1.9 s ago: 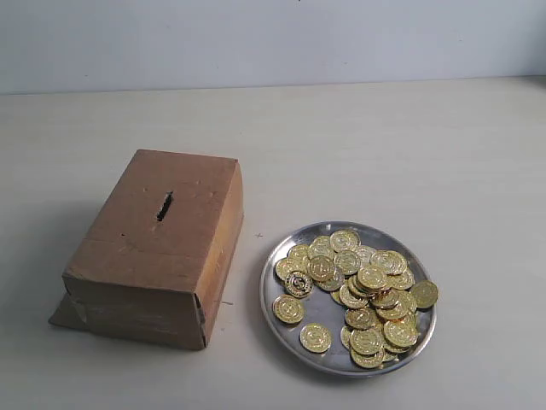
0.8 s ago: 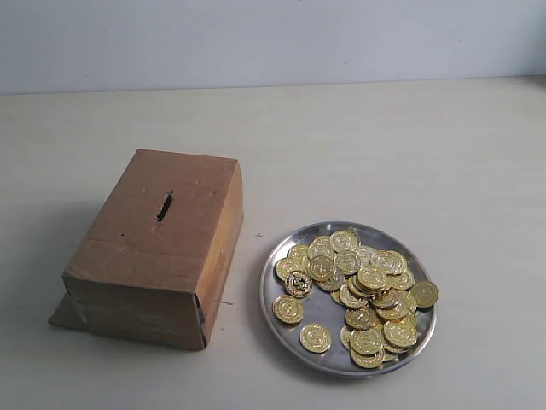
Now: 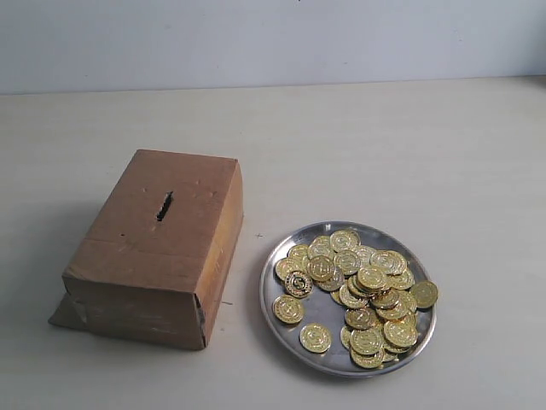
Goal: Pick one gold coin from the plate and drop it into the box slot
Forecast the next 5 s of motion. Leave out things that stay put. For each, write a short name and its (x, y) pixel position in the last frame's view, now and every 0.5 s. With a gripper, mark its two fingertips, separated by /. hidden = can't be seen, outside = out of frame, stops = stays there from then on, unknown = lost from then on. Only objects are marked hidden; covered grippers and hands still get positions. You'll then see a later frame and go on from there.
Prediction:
robot's left gripper: outside (163, 220)/(163, 221) (180, 224)/(180, 225) (260, 256)/(260, 257) (299, 309)/(298, 309) (298, 309)/(298, 310) (299, 316)/(298, 317) stops
robot's right gripper: outside (494, 136)/(494, 136) (468, 154)/(469, 154) (451, 168)/(451, 168) (420, 203)/(420, 203) (367, 246)/(368, 246) (363, 265)/(400, 246) (343, 286)/(387, 266) (351, 286)/(391, 268) (349, 285)/(388, 268) (356, 282)/(392, 267)

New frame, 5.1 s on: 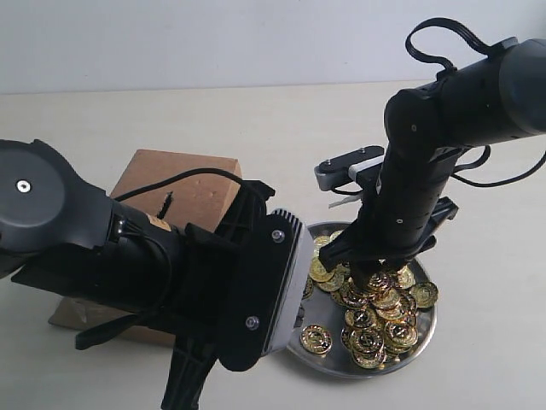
gold coin: (379, 281) (383, 281) (384, 282) (383, 281) (375, 268) (344, 280) (315, 260) (311, 276) (305, 324) (304, 326) (299, 330)
robot's left gripper: (299, 316)/(299, 317) (299, 316)/(299, 317) (299, 316)/(299, 317) (299, 316)/(299, 317) (299, 316)/(299, 317) (290, 290)/(290, 291) (284, 277)/(284, 278) (271, 303)/(223, 367) (312, 268)/(265, 322) (316, 308)/(279, 344) (315, 311)/(281, 344)
robot's right gripper: (357, 282)/(393, 267) (361, 280)/(393, 266) (364, 284)/(393, 271) (363, 284)/(392, 272) (352, 274)/(380, 263) (325, 288)/(347, 271) (307, 287)/(314, 254) (307, 314)/(308, 274) (303, 363)/(301, 315) (302, 364)/(299, 317) (293, 364)/(290, 316)

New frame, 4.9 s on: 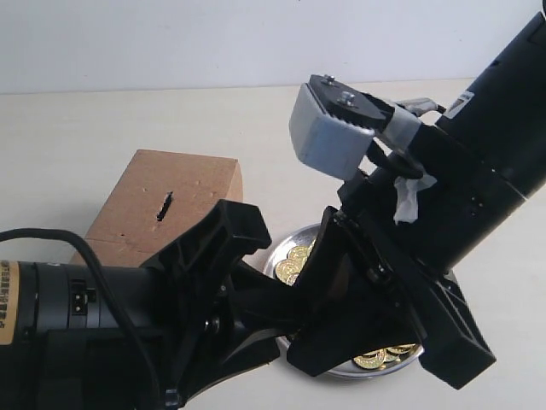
gold coin: (299, 330) hidden hidden (289, 360) (241, 260) (193, 159) (153, 115) (153, 155) hidden hidden (166, 203)
robot's left gripper: (316, 309)/(279, 345) (303, 322)/(291, 334) (298, 328)/(296, 330) (300, 331)/(298, 333) (298, 331)/(296, 333) (217, 194)/(217, 197) (142, 121)/(143, 124) (137, 235)/(139, 236) (165, 206)/(167, 206) (159, 206)/(161, 206) (156, 221)/(157, 222)
robot's right gripper: (295, 365)/(292, 317) (292, 364)/(289, 316) (296, 356)/(294, 330) (305, 358)/(302, 336) (332, 337)/(338, 294) (345, 317)/(355, 271) (348, 325)/(359, 273) (347, 350)/(358, 298) (346, 355)/(357, 302) stops

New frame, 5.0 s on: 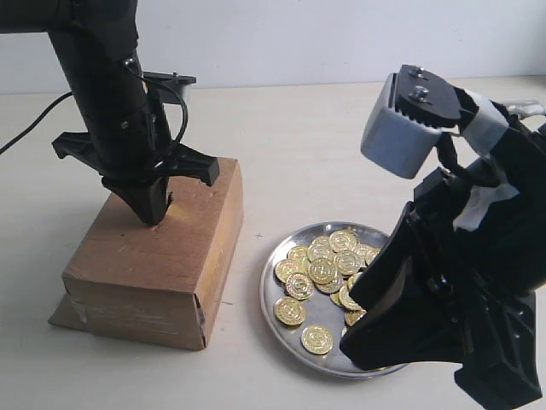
robot's left gripper: (156, 221)/(157, 222) (164, 224)/(165, 224) (162, 223)/(164, 224) (159, 223)/(167, 225) (147, 215)/(174, 224) outside outside outside outside outside outside
robot's right gripper: (346, 356)/(357, 303) (346, 356)/(357, 303) (346, 356)/(357, 303) (346, 356)/(357, 303) (344, 350)/(355, 298) outside outside (516, 200)/(516, 200) (510, 218)/(511, 218) outside outside

